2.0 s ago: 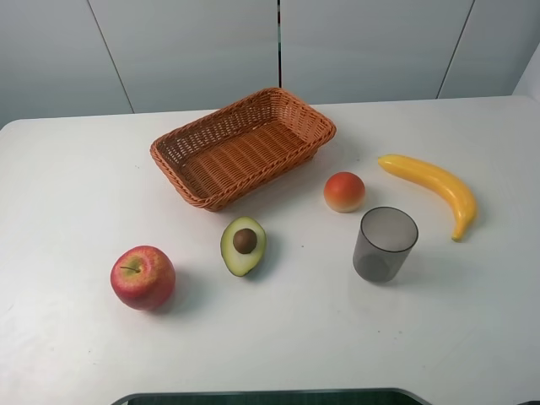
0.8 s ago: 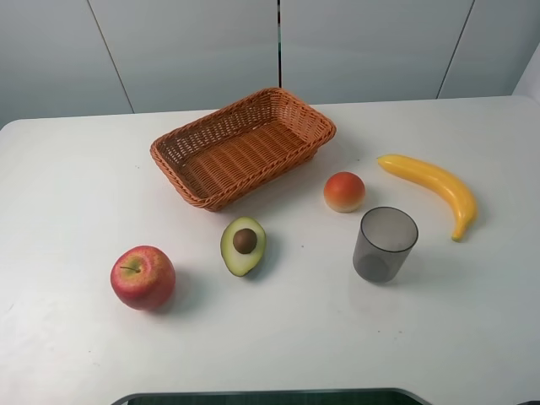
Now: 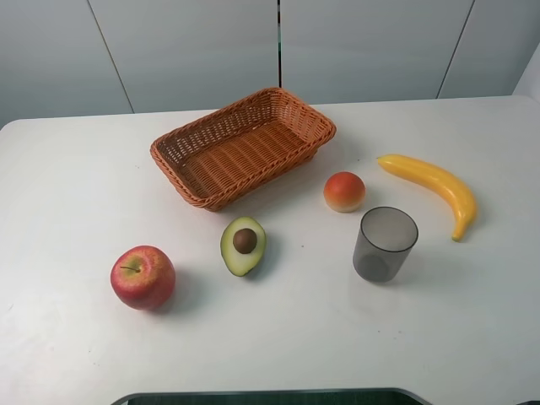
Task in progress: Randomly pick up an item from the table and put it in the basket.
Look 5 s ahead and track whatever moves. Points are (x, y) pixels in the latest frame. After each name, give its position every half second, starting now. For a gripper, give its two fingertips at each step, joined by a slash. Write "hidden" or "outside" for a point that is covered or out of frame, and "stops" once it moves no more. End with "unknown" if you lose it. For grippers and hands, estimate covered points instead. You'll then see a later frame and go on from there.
black robot gripper: outside outside outside (368, 200)/(440, 160) (286, 204)/(358, 171) (230, 221)/(305, 203) (213, 227)/(285, 219) (212, 234)/(281, 229) (214, 245)/(281, 240) (225, 251)/(274, 247) (229, 252)/(270, 248)

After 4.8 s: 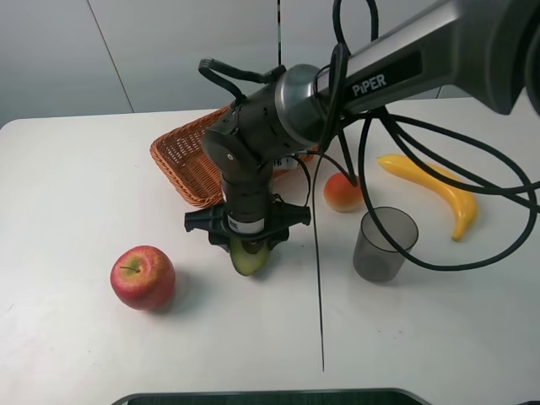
halved avocado with pit: (250, 246) (248, 246) (244, 231) (226, 155) (216, 93) (220, 111) (224, 129) (218, 157) (208, 162) (203, 155) (203, 155)
black robot gripper: (229, 251)/(271, 248) (228, 252)/(269, 249) (222, 240)/(267, 231) (202, 164)/(250, 154) (194, 97)/(236, 88) (198, 115)/(244, 104) (202, 134)/(252, 119) (206, 134)/(265, 118) (257, 113)/(323, 100) outside outside

